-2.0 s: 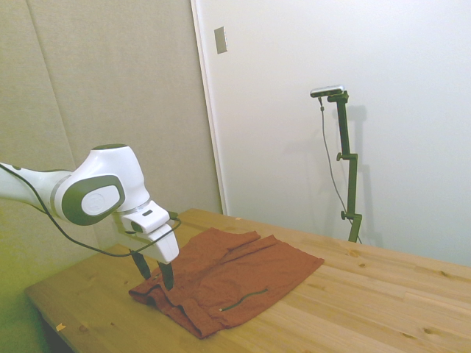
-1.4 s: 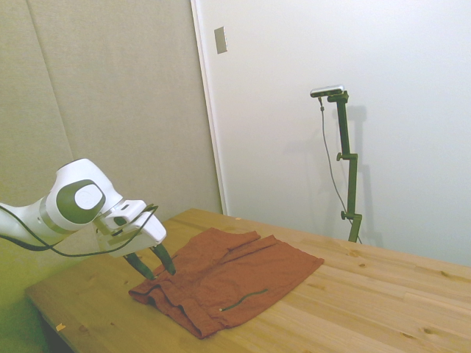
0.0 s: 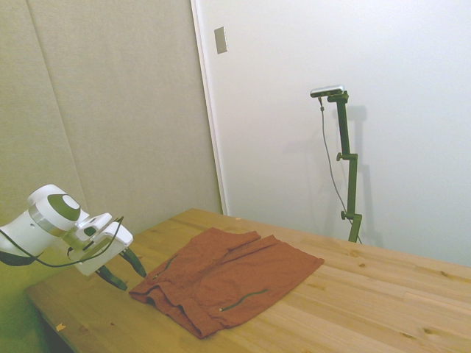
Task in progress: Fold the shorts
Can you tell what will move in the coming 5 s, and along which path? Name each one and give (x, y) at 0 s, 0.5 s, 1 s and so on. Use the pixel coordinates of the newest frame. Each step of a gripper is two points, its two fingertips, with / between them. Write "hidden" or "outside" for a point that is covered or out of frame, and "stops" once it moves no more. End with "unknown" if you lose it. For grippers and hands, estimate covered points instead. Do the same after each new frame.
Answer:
rust-orange shorts: (224, 279) (225, 279) (225, 279) (225, 279) (225, 279) (226, 279) (226, 279) (225, 278) (230, 280) (235, 283) (236, 283)
gripper: (143, 273)/(125, 285) (156, 276)/(139, 287) (160, 277)/(143, 288) (158, 278)/(142, 289) (154, 284)/(145, 290) (151, 288)/(148, 290) (149, 279)/(149, 279) (154, 252)/(154, 252) (174, 246)/(174, 246) (204, 303)/(204, 303) (219, 329)/(216, 326)

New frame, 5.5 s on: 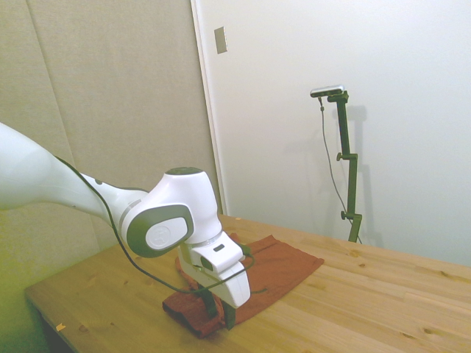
gripper: (228, 325)/(216, 315) (213, 257)/(193, 261) (190, 247)/(176, 260) (188, 252)/(174, 264) (198, 252)/(184, 264) (198, 254)/(189, 261) (193, 255)/(190, 258) (197, 248)/(197, 248) (237, 220)/(237, 220) (285, 216)/(285, 216) (301, 229)/(300, 229)

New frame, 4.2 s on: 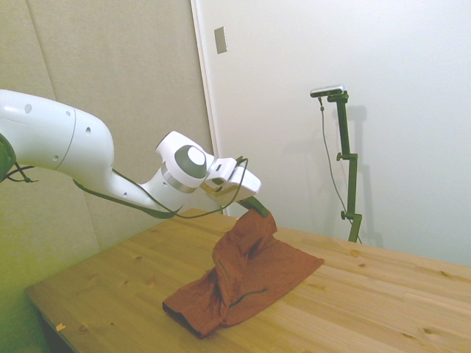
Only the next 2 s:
gripper: (267, 214)/(267, 214) (293, 231)/(293, 231) (308, 228)/(302, 227) (246, 266)/(231, 259) (164, 313)/(142, 300)

